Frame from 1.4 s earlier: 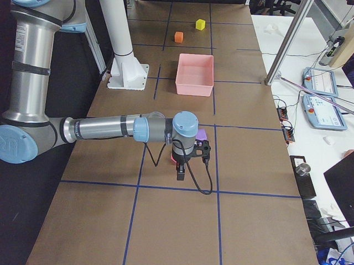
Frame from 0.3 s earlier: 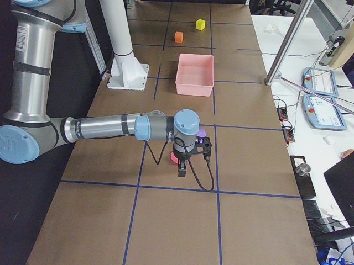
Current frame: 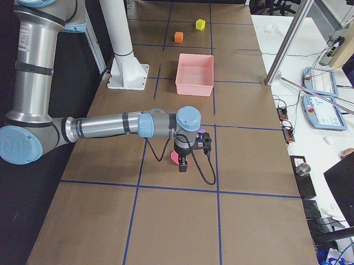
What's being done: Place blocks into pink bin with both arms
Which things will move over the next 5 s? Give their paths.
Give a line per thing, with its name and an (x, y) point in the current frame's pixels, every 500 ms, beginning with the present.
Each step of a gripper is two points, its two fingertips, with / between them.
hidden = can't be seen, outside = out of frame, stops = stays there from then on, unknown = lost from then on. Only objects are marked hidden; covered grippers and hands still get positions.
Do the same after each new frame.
red block: (179, 156) (179, 156) (179, 156) (179, 156) (178, 156) (178, 156) (179, 147) (182, 126) (184, 106) (184, 88) (184, 70)
robot's left gripper: outside outside outside outside outside outside outside/(197, 2) (198, 8)/(196, 12) (193, 17)/(192, 20) (184, 24)/(184, 28) (179, 29)/(178, 33)
robot's right gripper: (181, 151)/(182, 169) (182, 142)/(187, 158) (180, 138)/(190, 150) (176, 142)/(187, 152) (173, 148)/(186, 157) (172, 150)/(184, 159) (173, 153)/(182, 160) (174, 132)/(182, 139) (180, 91)/(184, 100) (180, 69)/(181, 77) (182, 66)/(182, 73)

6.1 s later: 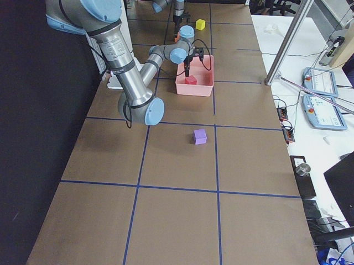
purple block: (200, 136) (200, 136) (200, 136) (200, 136) (200, 136) (200, 136) (200, 136) (200, 136) (200, 134) (197, 107) (194, 79)
orange block: (179, 37) (182, 36) (185, 35) (188, 33) (190, 41) (191, 50) (189, 59) (185, 73) (185, 73) hidden hidden
robot's left gripper: (177, 32)/(175, 37) (176, 33)/(175, 38) (179, 34)/(178, 37) (185, 32)/(185, 34) (189, 39)/(190, 40) (189, 50)/(190, 53) (186, 55)/(187, 58) (186, 51)/(187, 56) (192, 42)/(194, 46) (197, 31)/(197, 36) (198, 22)/(195, 29)
robot's right gripper: (187, 66)/(187, 76) (189, 71)/(189, 82) (192, 86)/(192, 97) (192, 106)/(194, 118) (193, 121)/(195, 133) (196, 127)/(199, 139) (197, 128)/(200, 140) (196, 129)/(200, 141) (198, 129)/(201, 138) (201, 112)/(204, 120) (194, 76)/(194, 84)

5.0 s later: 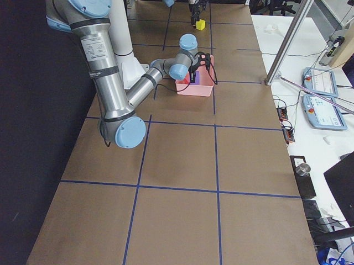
purple block: (194, 78) (191, 71) (192, 69) (196, 71) (200, 75) (202, 77) (202, 77) hidden hidden hidden (202, 77)
yellow block: (200, 24) (200, 24) (200, 24) (200, 24) (200, 24) (200, 24) (200, 24) (201, 27) (201, 30) (201, 33) (197, 45)
robot's left gripper: (198, 22)/(195, 28) (200, 17)/(195, 24) (203, 15)/(198, 21) (202, 14)/(197, 20) (201, 17)/(196, 22) (201, 19)/(196, 24) (203, 21)/(198, 26) (203, 23)/(200, 26) (205, 23)/(203, 25) (202, 34)/(202, 34) (195, 49)/(196, 50)
robot's right gripper: (194, 74)/(194, 83) (188, 63)/(187, 70) (193, 65)/(192, 72) (196, 65)/(194, 72) (201, 58)/(199, 68) (201, 59)/(198, 71) (202, 61)/(200, 73) (200, 69)/(199, 82) (203, 77)/(202, 92) (201, 93)/(201, 108) (200, 98)/(201, 112)

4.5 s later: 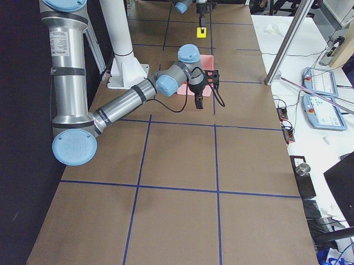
yellow block: (201, 33) (197, 45) (198, 55) (202, 63) (205, 67) stops
robot's left gripper: (202, 34)/(202, 34) (195, 49)/(196, 51) (195, 50)/(196, 52) (196, 44)/(198, 47) (195, 31)/(194, 35) (198, 11)/(195, 17) outside outside outside outside outside
robot's right gripper: (201, 93)/(201, 108) (200, 98)/(201, 112) (200, 98)/(200, 113) (199, 101)/(199, 115) (196, 112)/(198, 127) (191, 134)/(194, 150) (187, 154)/(190, 172) (177, 163)/(180, 182) stops

